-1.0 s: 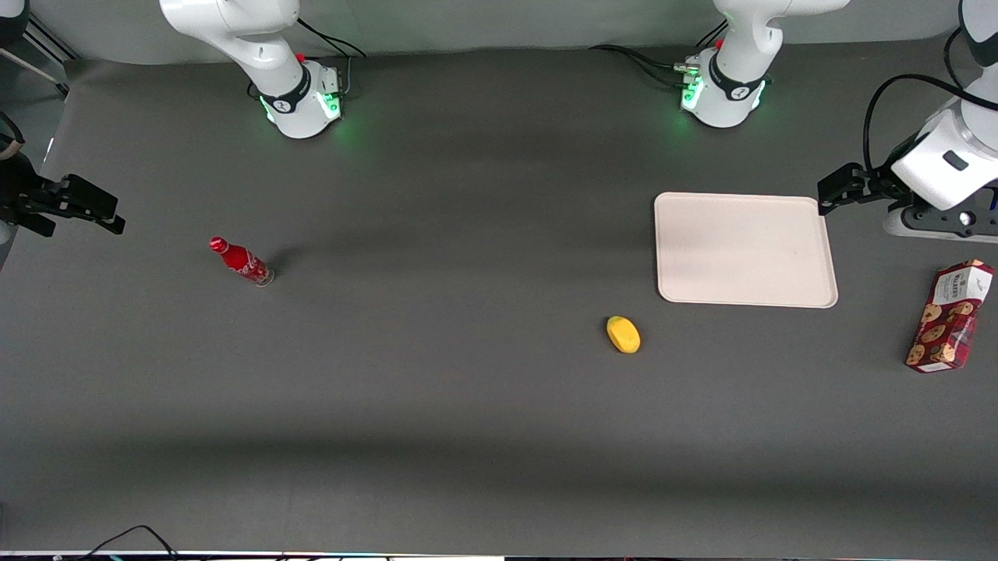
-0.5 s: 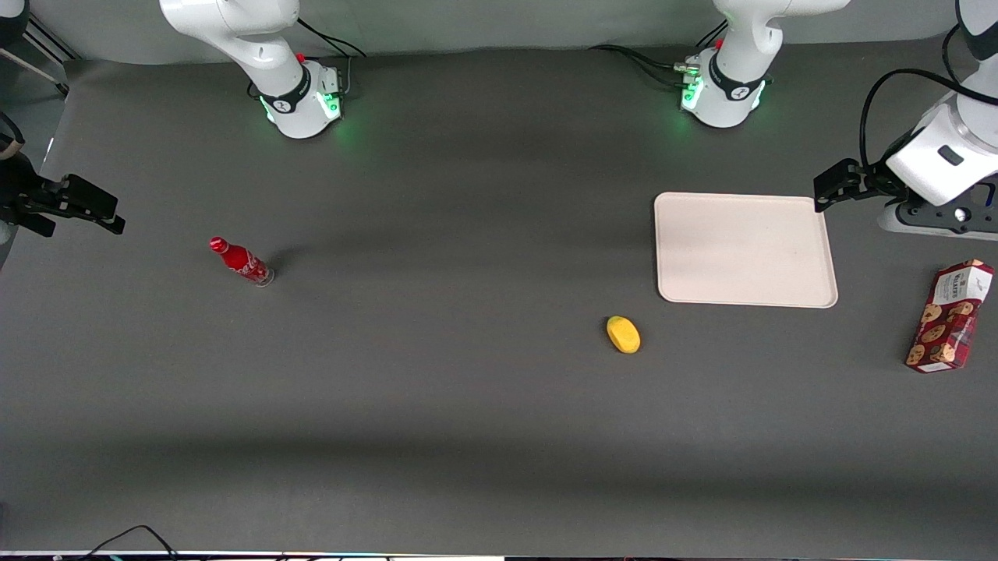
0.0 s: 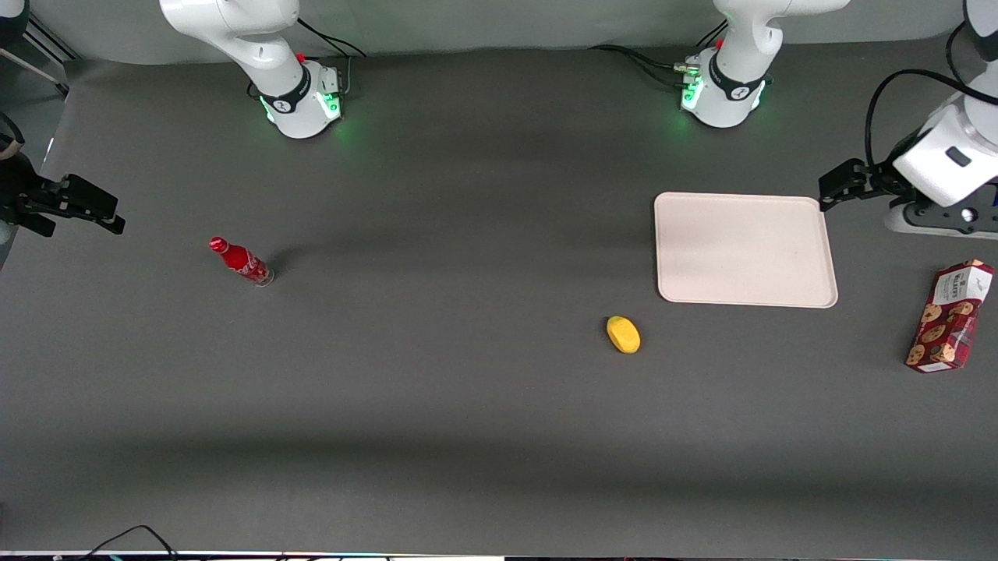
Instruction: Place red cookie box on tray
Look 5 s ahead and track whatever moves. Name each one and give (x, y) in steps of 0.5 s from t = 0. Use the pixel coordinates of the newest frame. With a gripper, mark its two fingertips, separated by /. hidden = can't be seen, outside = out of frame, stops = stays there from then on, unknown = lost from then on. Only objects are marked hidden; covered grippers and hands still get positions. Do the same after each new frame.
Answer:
red cookie box: (950, 316) (950, 316) (950, 316) (950, 316) (950, 316) (950, 316) (950, 316) (950, 316) (966, 307) (983, 297) (988, 282)
right gripper: (822, 210)/(820, 195) (905, 211)/(904, 199) (976, 222)/(977, 212) outside (970, 288)/(973, 277) (955, 300)/(958, 289) (942, 304)/(946, 291) (929, 307)/(933, 293) outside outside outside

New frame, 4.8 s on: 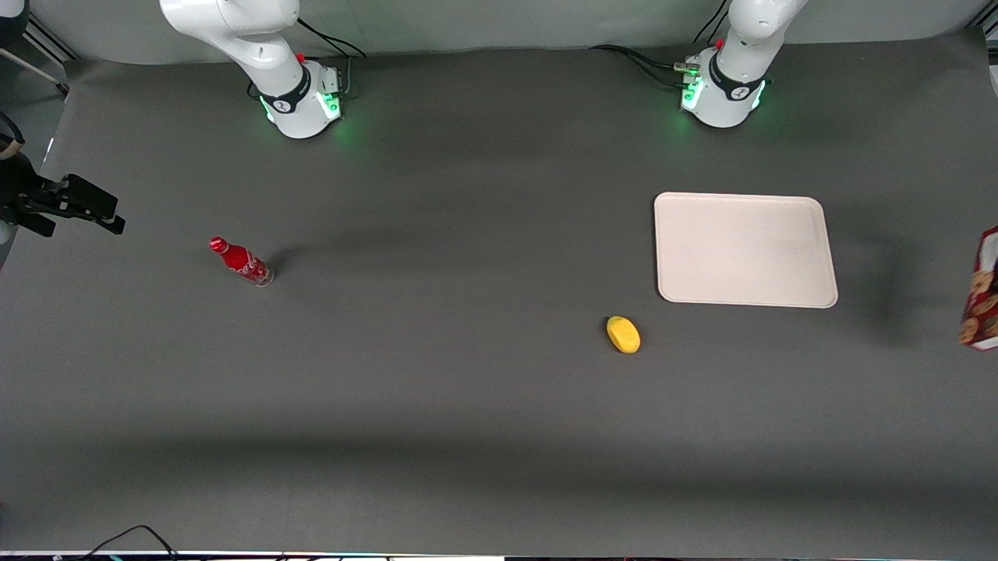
red cookie box: (995, 290) (973, 268) (951, 246) (905, 237) (841, 245) (824, 249) stops
right gripper: outside outside outside (893, 239)/(892, 228) (827, 245)/(827, 234) (806, 247)/(806, 236) (805, 246)/(805, 235) (803, 245)/(803, 234) (812, 249)/(812, 237) (871, 244)/(871, 230) (870, 211)/(870, 196)

